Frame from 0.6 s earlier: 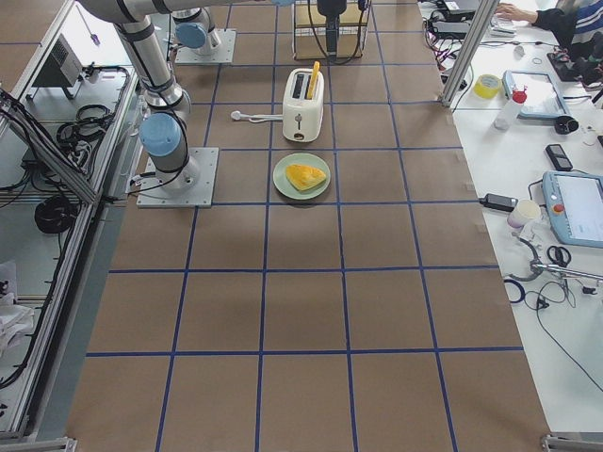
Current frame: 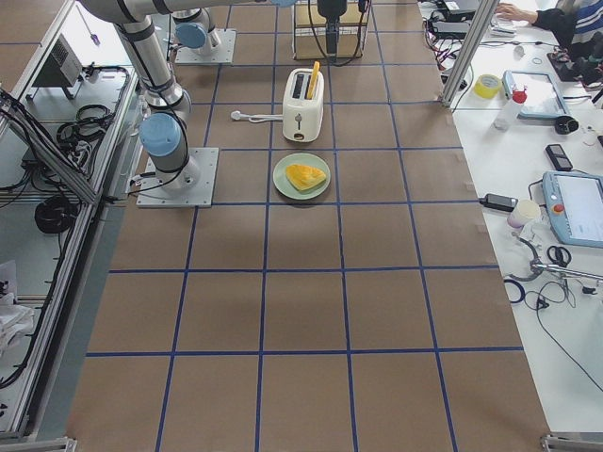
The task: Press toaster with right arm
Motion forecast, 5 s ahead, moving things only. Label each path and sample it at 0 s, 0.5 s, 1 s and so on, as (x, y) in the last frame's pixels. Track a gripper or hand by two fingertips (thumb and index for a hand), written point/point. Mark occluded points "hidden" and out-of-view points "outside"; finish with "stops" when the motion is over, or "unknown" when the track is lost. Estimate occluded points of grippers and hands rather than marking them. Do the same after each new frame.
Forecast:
robot gripper: (331, 62)/(334, 62) (321, 69)/(324, 69) (312, 76)/(315, 76) (308, 93)/(311, 93) (304, 110)/(307, 110) (302, 116)/(305, 116) (301, 119)/(303, 119) (301, 119)/(303, 119) (299, 122)/(302, 122) stops
human hand: (498, 16)/(495, 10) (498, 16)/(495, 10) (498, 16)/(495, 10) (498, 16)/(495, 10) (498, 16)/(495, 10) (498, 16)/(495, 10) (499, 16)/(496, 10) (509, 14)/(507, 7) stops

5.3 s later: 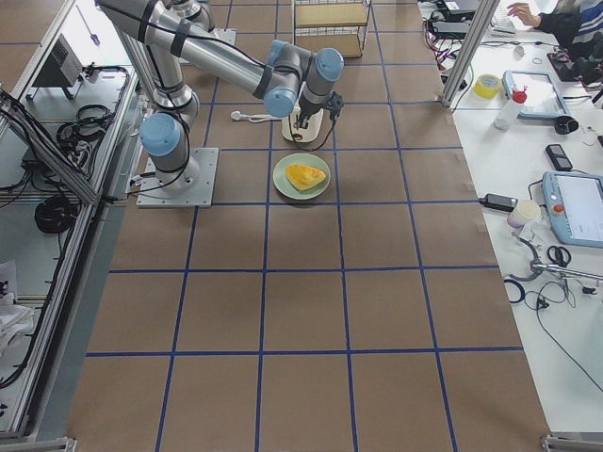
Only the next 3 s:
robot gripper: (297, 126)/(300, 127) (302, 123)/(305, 123) (308, 119)/(311, 120) (313, 116)/(316, 116) (327, 92)/(330, 92) (325, 73)/(328, 73) (324, 61)/(327, 61)
human hand: (509, 14)/(508, 8) (506, 14)/(504, 8) (503, 15)/(500, 9) stops

